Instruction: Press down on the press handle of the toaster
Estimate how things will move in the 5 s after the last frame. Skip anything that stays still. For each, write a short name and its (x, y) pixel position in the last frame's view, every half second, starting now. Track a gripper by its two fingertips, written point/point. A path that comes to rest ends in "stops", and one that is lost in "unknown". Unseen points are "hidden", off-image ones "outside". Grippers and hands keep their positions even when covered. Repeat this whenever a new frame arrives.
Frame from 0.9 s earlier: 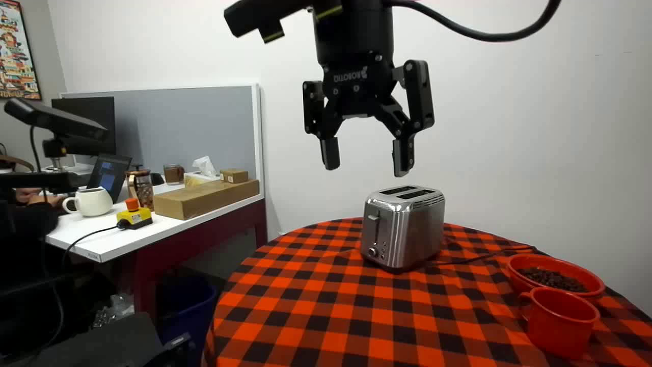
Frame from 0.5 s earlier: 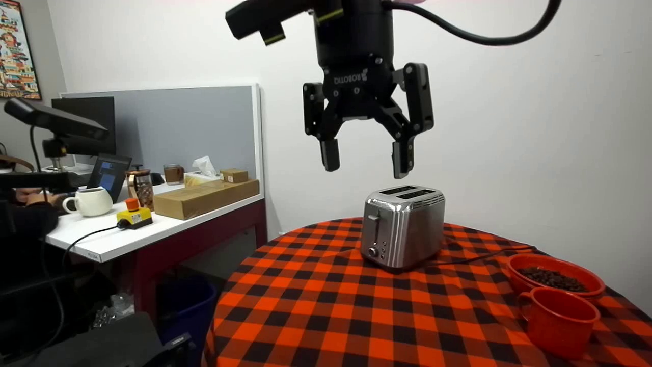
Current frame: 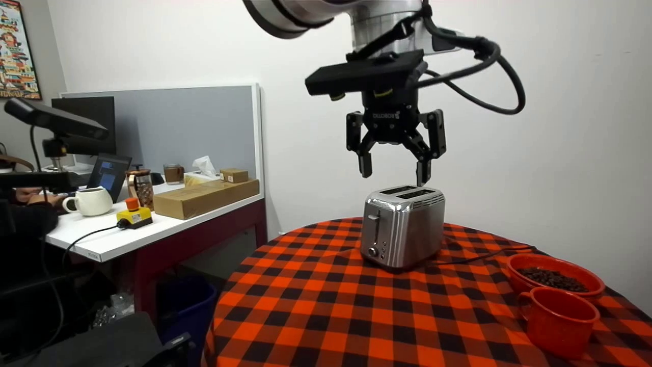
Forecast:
toaster press handle: (373, 217) (373, 217) (373, 217) (373, 217) (373, 217) (373, 217) (373, 217) (373, 217) (373, 218) (371, 225) (370, 231)
gripper: (420, 186)/(370, 179) (424, 193)/(386, 184) (399, 195)/(369, 188) (383, 198)/(371, 196) (367, 195)/(367, 195) (378, 198)/(377, 198) (380, 208)/(380, 208) (382, 214)/(382, 214) (383, 218)/(383, 218) (382, 221)/(382, 221) (380, 228)/(380, 228)

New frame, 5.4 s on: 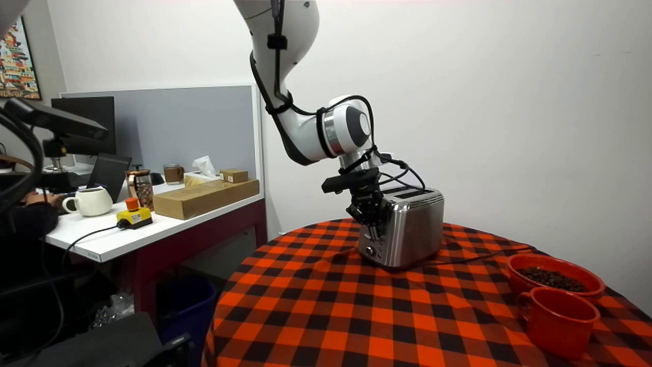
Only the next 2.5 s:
gripper: (377, 239)/(377, 239) (372, 244)/(372, 244) (375, 241)/(369, 242) (381, 229)/(358, 226) (362, 215)/(334, 204) (339, 218)/(305, 207)

